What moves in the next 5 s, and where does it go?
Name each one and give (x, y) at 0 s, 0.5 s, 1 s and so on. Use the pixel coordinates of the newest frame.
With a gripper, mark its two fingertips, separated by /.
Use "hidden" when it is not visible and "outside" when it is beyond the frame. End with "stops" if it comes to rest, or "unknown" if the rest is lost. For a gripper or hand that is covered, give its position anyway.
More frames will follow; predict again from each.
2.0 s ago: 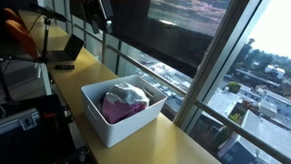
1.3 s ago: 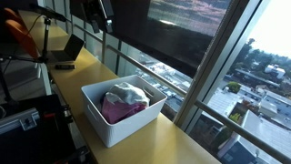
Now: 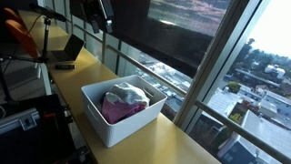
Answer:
white cloth: (127, 94) (127, 94) (127, 94) (127, 94) (127, 95) (126, 98) (125, 101) (120, 85) (111, 57) (106, 19) hidden
magenta garment: (122, 109) (122, 109) (122, 109) (122, 109) (122, 109) (120, 111) (118, 113) (117, 99) (113, 73) (105, 31) (87, 5)
dark blue denim garment: (116, 108) (116, 108) (116, 108) (116, 108) (116, 108) (116, 108) (116, 108) (118, 105) (118, 96) (107, 67) (83, 46)
gripper: (110, 33)/(98, 33) (127, 33)/(113, 33) (152, 43)/(138, 41) (154, 70)/(142, 65) (143, 93)/(133, 85) (131, 104)/(122, 96) (129, 111)/(123, 105) (117, 92)/(116, 90) (117, 57)/(115, 55) (106, 10)/(104, 10) outside

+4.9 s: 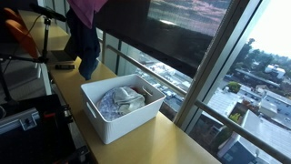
white cloth: hidden (81, 9) (96, 27) (90, 47) (85, 80) stops
magenta garment: (86, 5) (89, 11) (99, 38) (90, 58) (83, 90) stops
dark blue denim garment: (85, 41) (75, 78) stops
cream cloth: (128, 99) (128, 99) (128, 99) (128, 99) (128, 99) (128, 100) (128, 102) (127, 104) (129, 104) (129, 87) (124, 49)
lavender checkered garment: (115, 105) (115, 105) (115, 105) (115, 105) (115, 105) (115, 105) (115, 106) (115, 107) (115, 107) (121, 103) (120, 74)
gripper: outside outside (102, 21)/(99, 20) (96, 35)/(91, 33) (116, 35)/(104, 31) (140, 60)/(126, 56) (139, 90)/(127, 84) (134, 110)/(122, 103) (132, 111)/(125, 106) (129, 90)/(126, 88) (133, 51)/(129, 50)

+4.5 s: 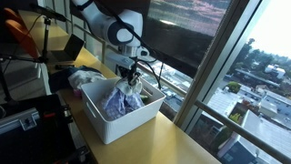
cream cloth: (129, 86) (124, 46) (119, 6) hidden (100, 23) (95, 36) (92, 59) (90, 73) stops
lavender checkered garment: (122, 102) (120, 72) (118, 41) (91, 26) (97, 49) (93, 59) (92, 72) (92, 80) stops
gripper: (129, 87)/(126, 86) (133, 48)/(129, 47) (121, 3)/(117, 3) outside (101, 21)/(98, 21) (98, 38)/(94, 38) (99, 37)/(89, 36) (123, 37)/(109, 36) (138, 75)/(125, 71) (125, 103)/(114, 97) (124, 113)/(112, 107)

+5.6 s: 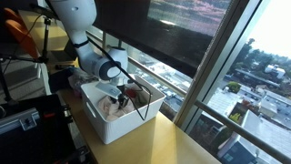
pale pink cloth: (115, 108) (117, 102) (122, 68) (91, 40) (88, 54) (88, 72) stops
white charger with cable: hidden hidden (121, 110) (121, 110) (121, 110) (121, 110) (121, 110) (121, 110) (121, 110) (123, 110) (125, 103)
gripper: (120, 109)/(116, 107) (119, 85)/(119, 85) (122, 44)/(121, 44) (96, 13)/(96, 13) (86, 31)/(85, 31) (102, 40)/(95, 40) (133, 65)/(120, 63) (135, 99)/(122, 94) (130, 107)/(119, 103) (130, 114)/(120, 109) (129, 106)/(125, 105)

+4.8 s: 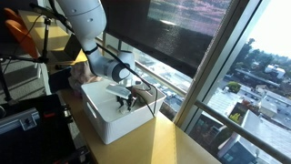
white charger with cable: (124, 109) (128, 94) (126, 60) hidden hidden hidden hidden hidden hidden hidden hidden
gripper: (129, 111)/(123, 108) (131, 96)/(130, 95) (128, 61)/(127, 61) (96, 55)/(95, 55) (88, 78)/(87, 78) (97, 78)/(91, 75) (110, 54)/(99, 50) (142, 61)/(128, 58) (152, 81)/(139, 77) (150, 95)/(139, 91) (146, 101)/(135, 96)

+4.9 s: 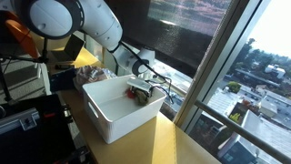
red and green plush radish: (137, 96) (137, 96) (138, 96) (134, 74) (123, 57) (98, 57) (91, 67) (88, 69) (94, 72) stops
gripper: (146, 100)/(135, 96) (145, 102)/(138, 99) (144, 97)/(142, 97) (141, 75)/(140, 75) (129, 50)/(127, 50) (102, 55)/(100, 55) (95, 65)/(94, 65) (91, 66)/(89, 65) (105, 79)/(100, 79) (115, 68)/(104, 66) (109, 55)/(97, 54)

